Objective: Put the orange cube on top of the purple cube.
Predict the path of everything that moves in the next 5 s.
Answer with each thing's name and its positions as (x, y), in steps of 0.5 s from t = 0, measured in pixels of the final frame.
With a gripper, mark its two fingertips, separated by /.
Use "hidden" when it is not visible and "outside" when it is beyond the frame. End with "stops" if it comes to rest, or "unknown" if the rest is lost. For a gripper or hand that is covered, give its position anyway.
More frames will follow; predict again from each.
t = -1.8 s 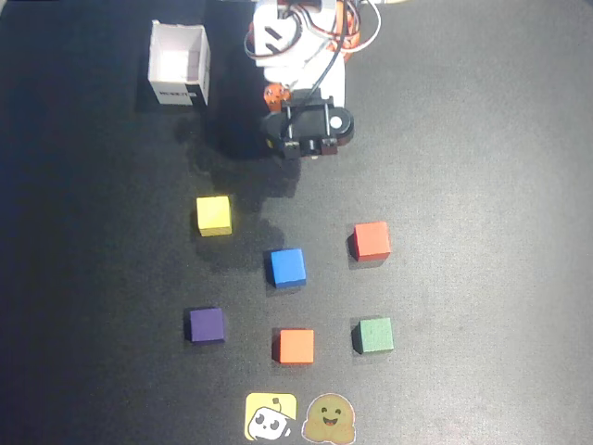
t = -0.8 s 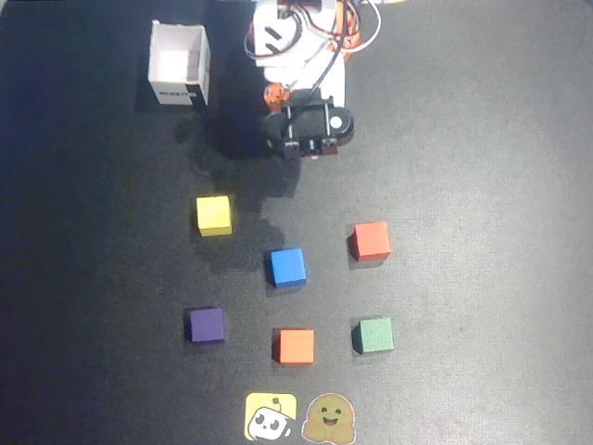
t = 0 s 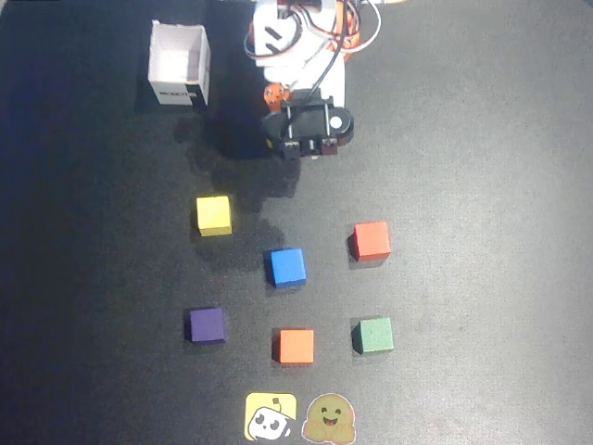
gripper: (308, 155)/(307, 154) (308, 155)/(307, 154) (308, 155)/(307, 154) (308, 155)/(307, 154) (308, 155)/(307, 154) (308, 157)/(306, 157) (313, 185)/(296, 185) (314, 278)/(286, 278) (324, 332)/(295, 332) (324, 347)/(287, 346) (323, 350)/(288, 348)

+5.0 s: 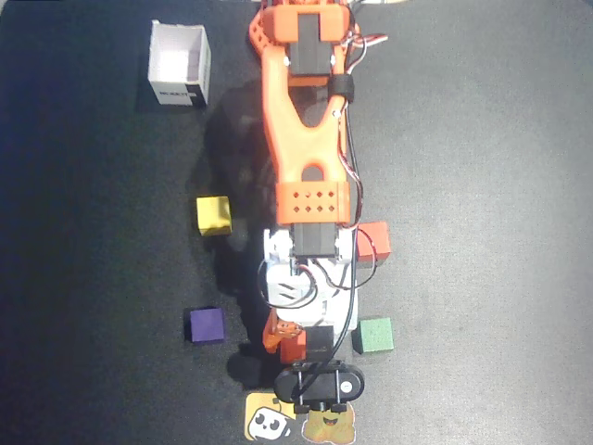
orange cube: (296, 347) (297, 345) (294, 342) (266, 327) (217, 306) (206, 303) (206, 309) (204, 314) (204, 319) stops
gripper: (323, 350)/(288, 348) (314, 348)/(293, 346) (314, 346)/(293, 344) (284, 329)/(262, 329) (230, 303)/(209, 303) (223, 305)/(202, 304) (224, 310)/(204, 308) (220, 320)/(199, 317) (221, 320)/(200, 318) (221, 321)/(196, 319) (221, 321)/(181, 317)

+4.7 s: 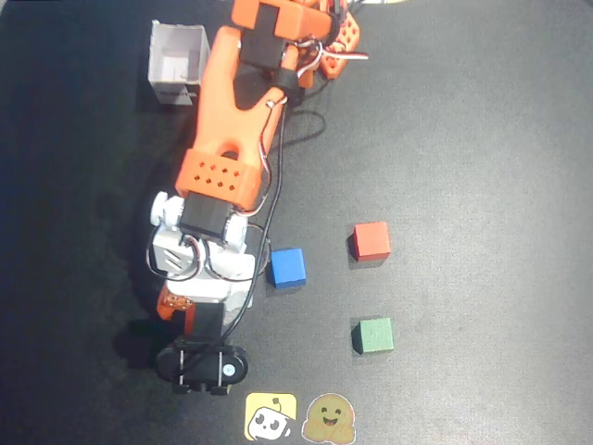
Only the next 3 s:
gripper: (221, 321)/(184, 317) (223, 311)/(183, 307) (272, 255)/(265, 255) (294, 213)/(291, 213) (300, 184)/(300, 184) (302, 159)/(302, 159) (303, 155)/(302, 155)

